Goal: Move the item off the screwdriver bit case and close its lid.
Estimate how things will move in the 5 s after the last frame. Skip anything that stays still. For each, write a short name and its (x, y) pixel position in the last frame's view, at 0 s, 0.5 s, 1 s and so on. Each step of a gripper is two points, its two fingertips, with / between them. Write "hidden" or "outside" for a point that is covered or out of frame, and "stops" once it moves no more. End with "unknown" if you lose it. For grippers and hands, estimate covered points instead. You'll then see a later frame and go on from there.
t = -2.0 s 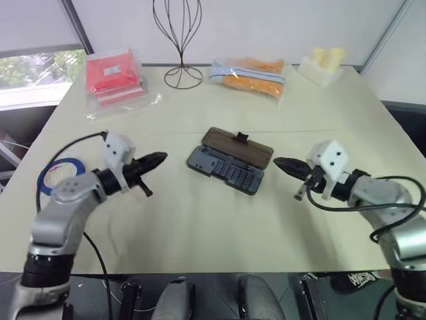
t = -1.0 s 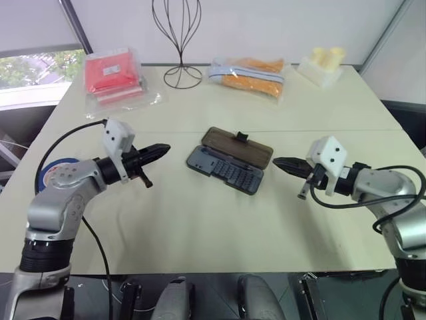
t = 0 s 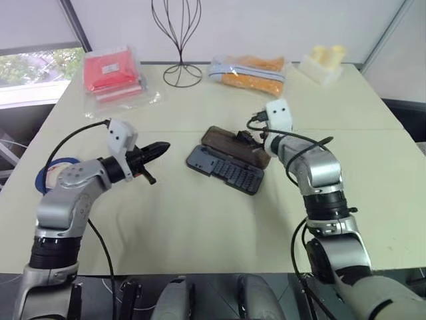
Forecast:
screwdriver bit case with dark translucent lid: (230, 161) (226, 159) (228, 164) (233, 173) (229, 178) (228, 180) (226, 181) (226, 181) (226, 181) (228, 180) (240, 199)
right gripper: (238, 134)/(253, 133) (252, 153)/(257, 155) (256, 158)/(257, 161) (256, 161)/(257, 163) (255, 166)/(256, 169) (259, 172)/(260, 175) (263, 181)/(264, 183) (259, 176)/(263, 181) (258, 172)/(258, 180) (260, 169)/(260, 173) (257, 168)/(258, 171)

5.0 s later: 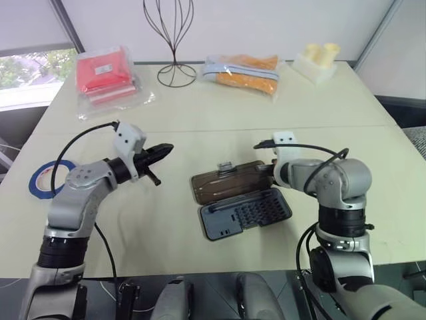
screwdriver bit case with dark translucent lid: (240, 199) (239, 199) (239, 201) (239, 203) (238, 206) stops
left gripper: (174, 145)/(173, 147) (174, 145)/(173, 147) (174, 144)/(174, 146) (174, 142)/(174, 144) (175, 142)/(175, 144) (176, 142)/(176, 144) (192, 174)/(192, 177) (216, 212)/(216, 215) (217, 219)/(217, 221) stops
right gripper: (257, 168)/(258, 171) (260, 175)/(261, 177) (264, 180)/(265, 182) (269, 185)/(269, 188) (271, 189)/(270, 192) (268, 193)/(260, 198) (258, 181)/(259, 191) (254, 155)/(263, 162) (247, 161)/(260, 159) (240, 177)/(255, 166) (236, 178)/(249, 164)

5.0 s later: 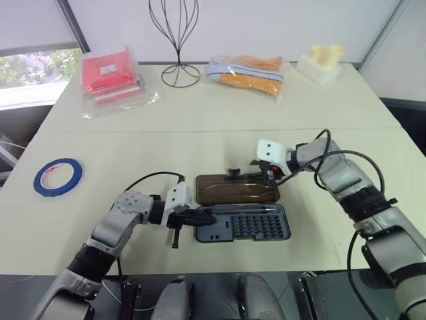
screwdriver bit case with dark translucent lid: (241, 208) (240, 209) (241, 207) (242, 205) (240, 205) (238, 206) (239, 206) (240, 209) (241, 214) (242, 219) (242, 222)
left gripper: (216, 220)/(216, 222) (216, 221)/(215, 223) (202, 209)/(201, 211) (188, 198)/(188, 200) (172, 161)/(172, 163) (202, 174)/(202, 176) (210, 180)/(210, 182) (213, 184)/(213, 187) (216, 191)/(216, 194) (219, 198)/(218, 201) (214, 208)/(213, 210)
right gripper: (236, 178)/(249, 164) (239, 181)/(248, 169) (243, 185)/(248, 176) (247, 189)/(247, 184) (244, 184)/(244, 181) (244, 185)/(244, 181) (247, 198)/(249, 164) (253, 188)/(261, 140) (262, 160)/(277, 117) (271, 131)/(293, 95) (268, 147)/(287, 114)

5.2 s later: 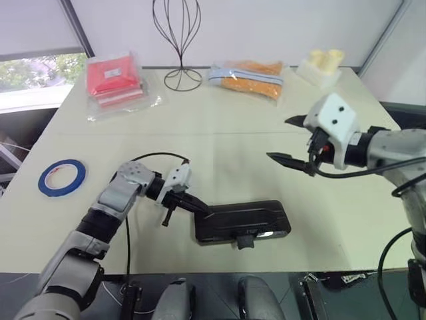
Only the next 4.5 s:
screwdriver bit case with dark translucent lid: (242, 223) (242, 223) (242, 223) (242, 223) (242, 223) (241, 222) (240, 220) (239, 219) (237, 215) (235, 213)
left gripper: (212, 212)/(211, 214) (213, 177)/(212, 179) (229, 180)/(228, 182) (241, 186)/(239, 188) (243, 191)/(243, 193) (244, 197)/(242, 199) (242, 202)/(241, 204) (239, 201)/(238, 203) (236, 197)/(234, 199) (233, 187)/(232, 189)
right gripper: (266, 153)/(284, 121) (252, 220)/(256, 194) (244, 234)/(248, 214) (239, 240)/(245, 222) (238, 243)/(246, 226) (236, 241)/(244, 225) (235, 238)/(243, 223) (234, 236)/(241, 223) (234, 232)/(240, 220) (247, 223)/(253, 210)

